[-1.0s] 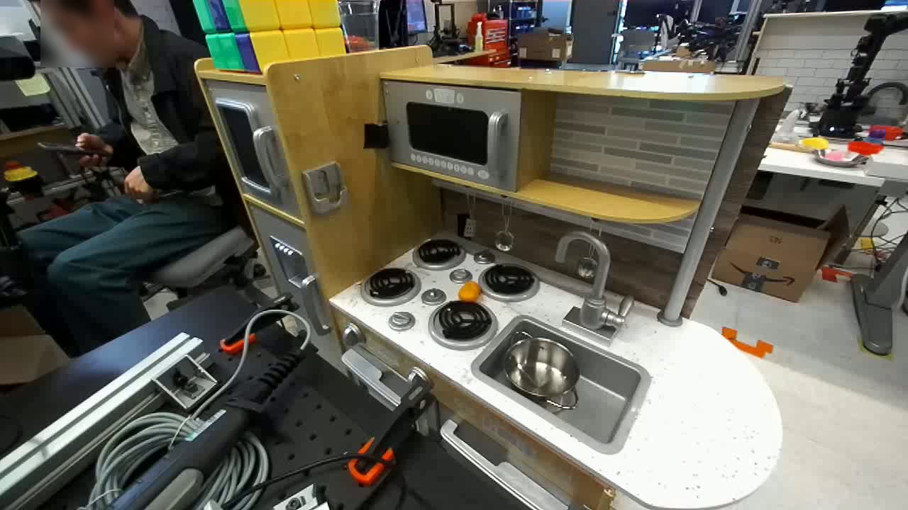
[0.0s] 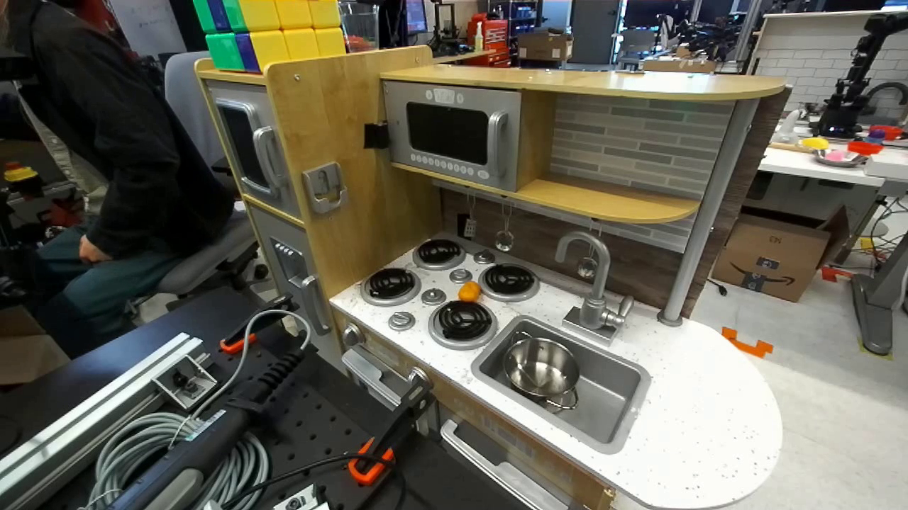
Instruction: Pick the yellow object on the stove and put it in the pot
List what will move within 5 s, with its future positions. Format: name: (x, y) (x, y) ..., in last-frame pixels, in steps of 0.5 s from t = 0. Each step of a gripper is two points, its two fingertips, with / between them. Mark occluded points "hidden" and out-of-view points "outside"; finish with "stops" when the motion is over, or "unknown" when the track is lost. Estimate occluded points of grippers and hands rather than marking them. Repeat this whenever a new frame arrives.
gripper: (370, 3)/outside (396, 142)/(357, 133) (420, 225)/(393, 216) (440, 223)/(400, 218) (514, 207)/(450, 211) (510, 206)/(444, 211) (493, 235)/(433, 238) (464, 269)/(415, 268) (468, 273)/(426, 266) (473, 285)/(437, 276) (486, 295)/(453, 288)

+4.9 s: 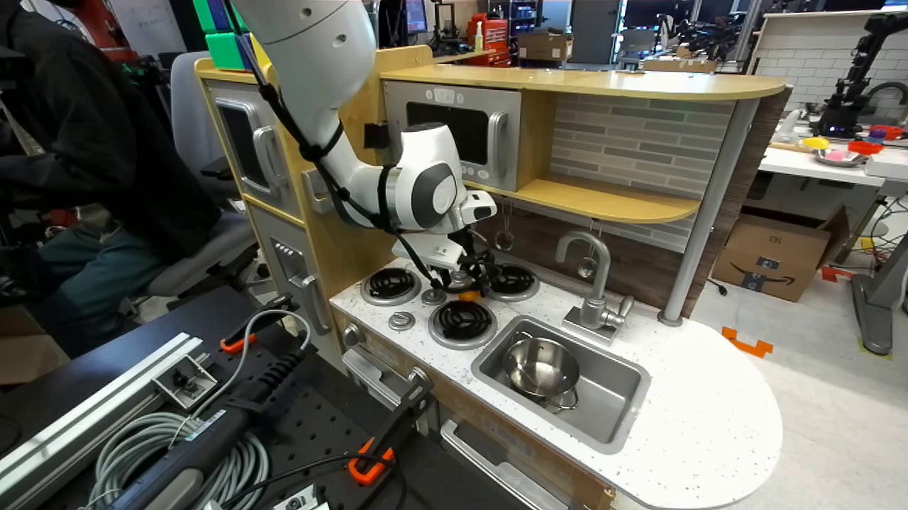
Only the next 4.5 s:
yellow-orange toy food: (470, 292) (466, 291) (458, 285) (482, 285) (518, 310) (535, 333) (540, 348) (541, 367) (547, 383) (550, 382)
gripper: (484, 293)/(450, 285) (482, 296)/(462, 292) (471, 292)/(454, 289) (487, 287)/(468, 283) (545, 332)/(525, 319) (558, 341)/(542, 326) (558, 370)/(545, 354) (556, 378)/(544, 362) (566, 372)/(541, 342) (571, 333)/(538, 304)

